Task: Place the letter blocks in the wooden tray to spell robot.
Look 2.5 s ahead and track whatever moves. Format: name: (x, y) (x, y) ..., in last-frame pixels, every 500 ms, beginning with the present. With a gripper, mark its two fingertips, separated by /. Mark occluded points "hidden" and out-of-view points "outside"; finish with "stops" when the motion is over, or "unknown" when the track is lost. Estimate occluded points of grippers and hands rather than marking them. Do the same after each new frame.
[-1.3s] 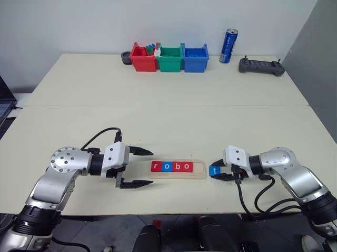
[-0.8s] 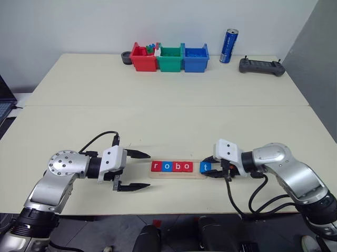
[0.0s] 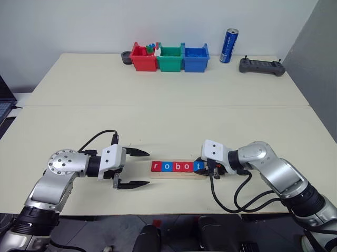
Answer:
left gripper: (150, 155)/(150, 182) (150, 157)/(150, 184) (148, 159)/(148, 186) (146, 157)/(147, 184) (145, 153)/(147, 180) (144, 149)/(148, 175)
right gripper: (194, 162)/(194, 172) (199, 154)/(197, 171) (205, 161)/(203, 170) (208, 167)/(207, 172) (209, 163)/(207, 175) (209, 160)/(208, 179)

